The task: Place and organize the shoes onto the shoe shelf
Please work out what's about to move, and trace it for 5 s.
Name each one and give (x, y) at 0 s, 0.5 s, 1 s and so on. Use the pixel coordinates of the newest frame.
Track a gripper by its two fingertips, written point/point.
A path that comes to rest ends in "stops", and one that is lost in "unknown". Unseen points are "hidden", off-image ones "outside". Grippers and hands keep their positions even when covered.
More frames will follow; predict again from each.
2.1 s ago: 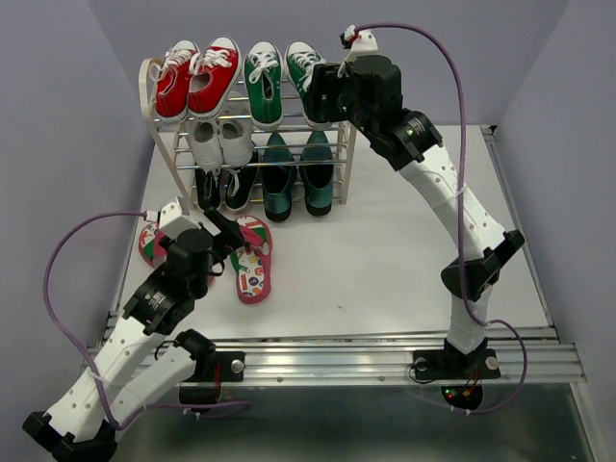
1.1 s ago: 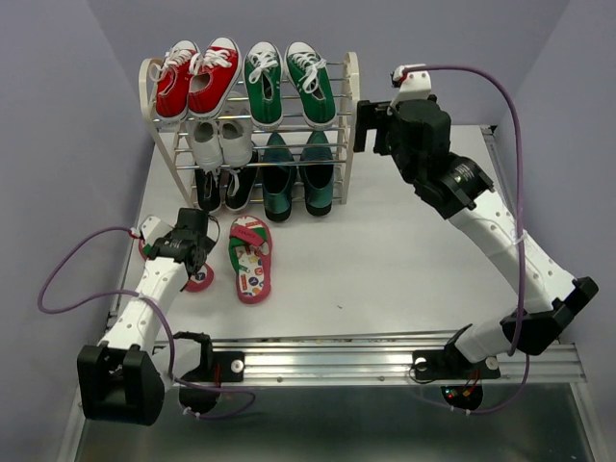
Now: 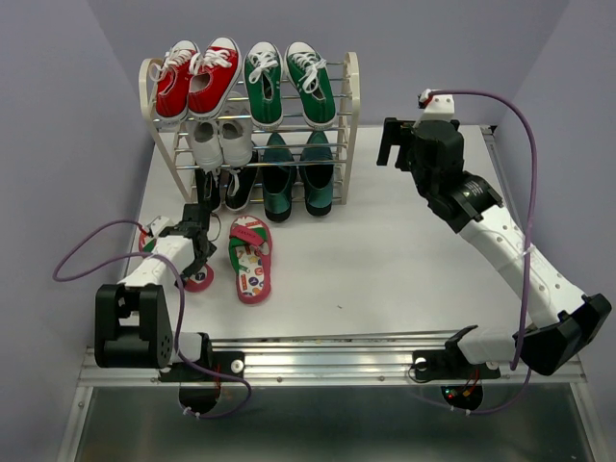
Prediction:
pink patterned flip-flop: (175, 256) (175, 256) (191, 251) (224, 245) (260, 242) (284, 218) (290, 190) (286, 172) (283, 165) (283, 160) (278, 145)
robot's left gripper: (179, 282)/(200, 259) (183, 278)/(198, 262) (189, 269)/(207, 248) (217, 266)/(240, 251) (237, 264)/(263, 258) (266, 234)/(296, 235) (265, 208)/(296, 208) (262, 190)/(293, 190) (258, 175)/(288, 174) (262, 165)/(291, 164) (258, 142)/(287, 138)
robot's right gripper: (385, 140)/(424, 141) (383, 143)/(422, 143) (379, 144)/(417, 143) (376, 144)/(414, 142) stops

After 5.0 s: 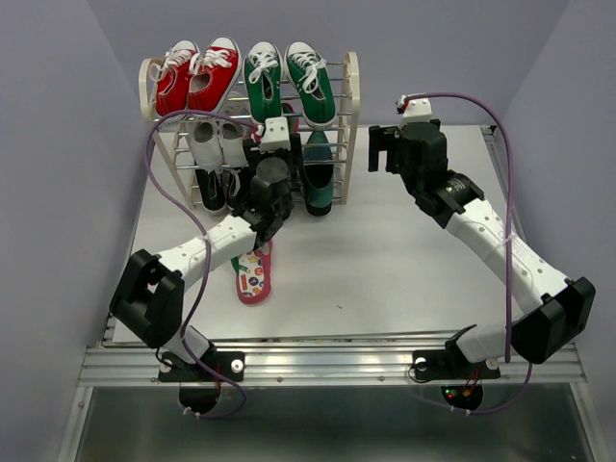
pink patterned flip-flop: (251, 259) (251, 259) (251, 259) (251, 259) (251, 259) (251, 259) (251, 259) (251, 259) (256, 260) (284, 264) (327, 268)
robot's left gripper: (258, 141)/(286, 137) (258, 144)/(285, 141) (257, 148)/(287, 143) (254, 153)/(288, 148) (246, 196)/(280, 187) (210, 249)/(241, 232) (198, 251)/(227, 231) (197, 252)/(226, 233) stops
robot's right gripper: (374, 147)/(412, 143) (375, 147)/(413, 142) (374, 155)/(412, 149) (373, 158)/(410, 154) (327, 214)/(357, 202) (258, 292)/(286, 274) (237, 285)/(267, 272) (237, 282)/(268, 270) (240, 281)/(266, 271) (282, 286)/(307, 272) (319, 273)/(344, 256)

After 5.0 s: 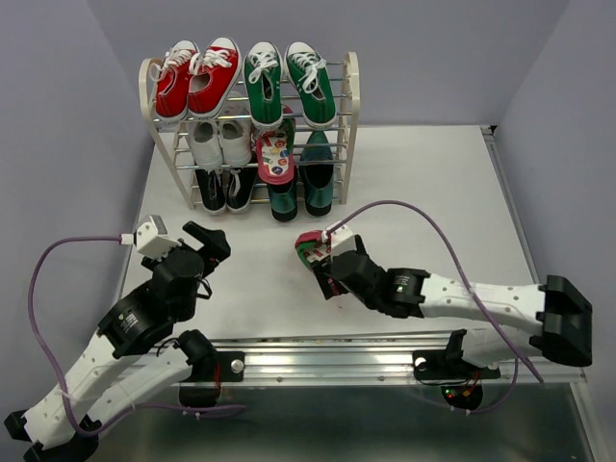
pink patterned flip-flop: (327, 266) (326, 287) (326, 288) (326, 288) (326, 288) (331, 258) (329, 194) (323, 170) (321, 154) (322, 141) (322, 133)
robot's right gripper: (319, 275)/(344, 258) (336, 247)/(343, 243) (319, 306)/(348, 290) (321, 314)/(351, 300) (321, 313)/(347, 302) (329, 285)/(354, 273) (322, 223)/(351, 215) (307, 192)/(336, 186) (305, 172)/(335, 169) (304, 159)/(334, 156) (305, 150)/(334, 147)

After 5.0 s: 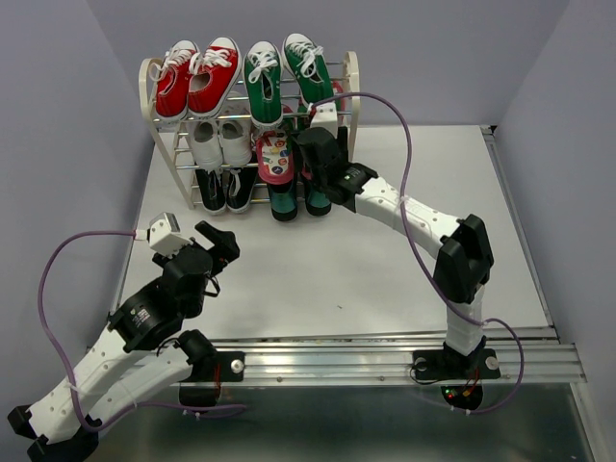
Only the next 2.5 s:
robot's right gripper: (305, 150)/(334, 148) (308, 148)/(337, 147) (302, 143)/(338, 142) (324, 134)/(362, 130) (384, 154)/(421, 161) (387, 206)/(421, 213)

